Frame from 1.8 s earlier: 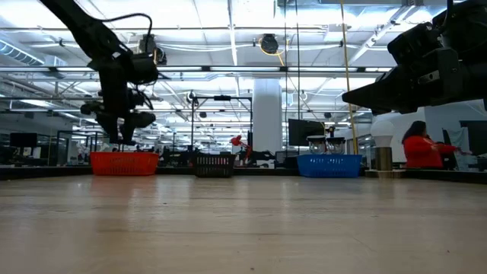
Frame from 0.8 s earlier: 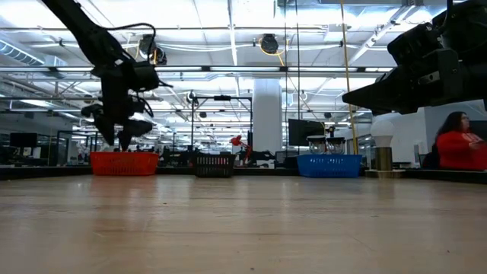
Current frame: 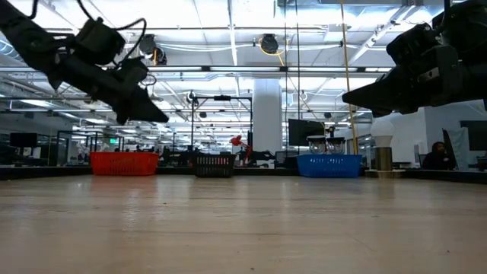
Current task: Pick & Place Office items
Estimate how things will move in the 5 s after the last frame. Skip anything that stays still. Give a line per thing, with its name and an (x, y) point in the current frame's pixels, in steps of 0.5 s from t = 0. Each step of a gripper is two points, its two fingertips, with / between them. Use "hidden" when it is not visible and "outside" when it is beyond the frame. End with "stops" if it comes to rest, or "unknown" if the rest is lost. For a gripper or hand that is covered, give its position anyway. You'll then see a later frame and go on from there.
robot's left gripper: (169, 120)/(169, 120) (174, 99)/(174, 99) (185, 114)/(185, 114) (191, 129)/(191, 129) (193, 129)/(194, 129) (193, 131)/(193, 131) (192, 134)/(192, 134) stops
robot's right gripper: (350, 113)/(349, 114) (340, 103)/(340, 103) (314, 108)/(314, 108) (357, 114)/(357, 114) outside outside outside outside outside outside outside

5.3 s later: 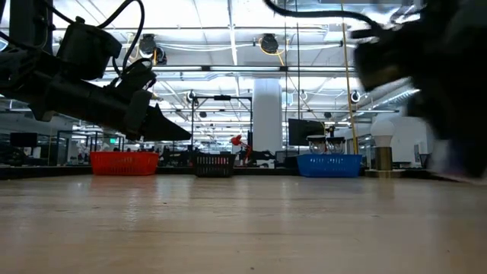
purple and white pencil sharpener: (458, 161) (364, 169) (361, 181) (334, 166) (268, 136) (227, 138) (225, 143) (225, 144) hidden hidden hidden
robot's left gripper: (191, 137)/(191, 137) (191, 137)/(191, 137) (191, 137)/(191, 137) (190, 140)/(190, 140) (189, 139)/(189, 139) (189, 139)/(189, 139) (189, 139)/(189, 139) (189, 139)/(189, 139) (188, 140)/(189, 140) (188, 141)/(189, 141) (174, 116)/(174, 116)
robot's right gripper: (483, 194)/(470, 196) (364, 193)/(357, 191) (369, 200)/(359, 195) (367, 218)/(359, 214) (253, 144)/(258, 144) (223, 148)/(230, 147) (219, 149)/(227, 150) (218, 149)/(227, 149) (220, 134)/(230, 135) (253, 110)/(253, 110) (307, 101)/(307, 101)

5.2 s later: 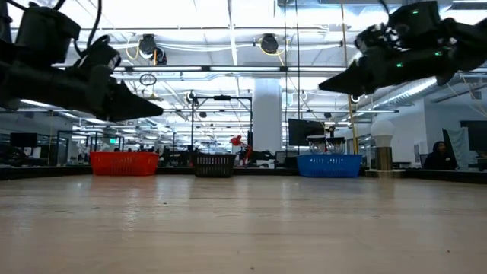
robot's left gripper: (164, 111)/(164, 111) (154, 95)/(154, 95) (137, 92)/(137, 92) (127, 76)/(126, 75) (130, 86)/(130, 85) stops
robot's right gripper: (322, 92)/(322, 92) (354, 90)/(354, 90) (371, 94)/(371, 94) (371, 98)/(371, 98) (371, 93)/(371, 93) (371, 111)/(371, 111) stops

